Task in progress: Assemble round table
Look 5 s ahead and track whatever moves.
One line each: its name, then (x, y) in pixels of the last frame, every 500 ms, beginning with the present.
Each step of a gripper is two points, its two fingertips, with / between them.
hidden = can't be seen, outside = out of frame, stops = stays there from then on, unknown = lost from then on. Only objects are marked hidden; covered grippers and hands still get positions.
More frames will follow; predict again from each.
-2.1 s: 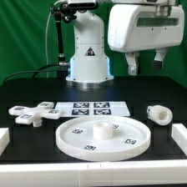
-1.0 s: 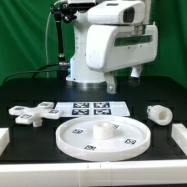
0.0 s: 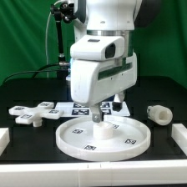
white round tabletop: (103, 138) (103, 138) (103, 138) (103, 138) (112, 140) (123, 143) (129, 144) stops
gripper: (99, 122)/(115, 113) (97, 132)/(113, 122) (95, 139)/(110, 127) (99, 137)/(108, 129) (107, 139)/(116, 131) (125, 144)/(133, 136) (126, 144)/(133, 136) (123, 139)/(134, 127) (126, 111)/(145, 104) (123, 109)/(149, 105) (143, 107)/(173, 106)

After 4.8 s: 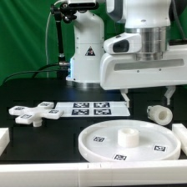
white cylindrical table leg: (160, 115) (160, 115) (160, 115) (160, 115) (160, 115) (160, 115) (159, 115) (158, 101) (158, 92) (155, 87) (149, 90)
gripper: (135, 107)/(165, 105) (142, 107)/(171, 105) (149, 105)/(178, 103) (146, 106)/(175, 105) (147, 114)/(175, 112) (146, 119)/(174, 118) (151, 119)/(168, 118) (149, 100)/(167, 98) (152, 102)/(170, 99) (149, 90)/(169, 85) (142, 96)/(162, 92)

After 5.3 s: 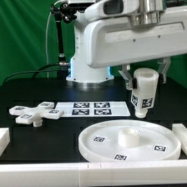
white round tabletop: (129, 144) (129, 144) (129, 144) (129, 144) (129, 144) (129, 144) (129, 144) (128, 144) (126, 146) stops
white cylindrical table leg: (145, 92) (132, 93) (128, 95) (129, 98) (130, 101) (129, 103) (129, 108) (130, 112) (128, 114) (129, 114) (130, 114)
gripper: (136, 87)/(157, 83) (126, 88)/(146, 86) (116, 85)/(136, 84) (119, 89)/(138, 88) (122, 92)/(141, 91) (118, 98)/(137, 95) (121, 101)/(141, 98) (122, 106)/(141, 103) (120, 107)/(139, 106) (114, 103)/(144, 101) (109, 93)/(141, 92)

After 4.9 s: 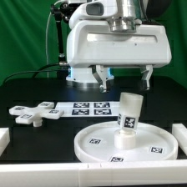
white round tabletop: (126, 146) (126, 146) (126, 146) (126, 146) (126, 146) (126, 146) (126, 146) (128, 146) (130, 146) stops
gripper: (109, 91)/(141, 90) (112, 95)/(143, 93) (124, 95)/(154, 88) (124, 97)/(151, 91) (121, 101)/(147, 95) (118, 105)/(144, 99) (122, 105)/(138, 102) (121, 105)/(141, 102) (119, 105)/(141, 103) (118, 104)/(137, 104) (119, 104)/(131, 104)

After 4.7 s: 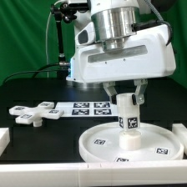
gripper: (118, 104)/(136, 104) (122, 103)/(130, 104) (132, 103)/(130, 107) (133, 101)/(135, 108) (126, 104)/(141, 107) (119, 106)/(149, 104) (118, 107)/(152, 102) (118, 108)/(151, 101) (117, 109)/(146, 101) (127, 110)/(143, 102) (136, 110)/(139, 102)

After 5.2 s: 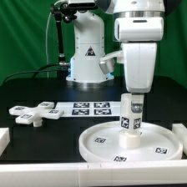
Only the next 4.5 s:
gripper: (138, 111)/(135, 102) (134, 110)/(133, 105) (133, 110)/(134, 105) (126, 111)/(138, 106) (123, 110)/(143, 107) (118, 109)/(140, 108) (118, 109)/(136, 109) (118, 109)/(131, 110) (129, 107)/(130, 110) (131, 107)/(131, 110)

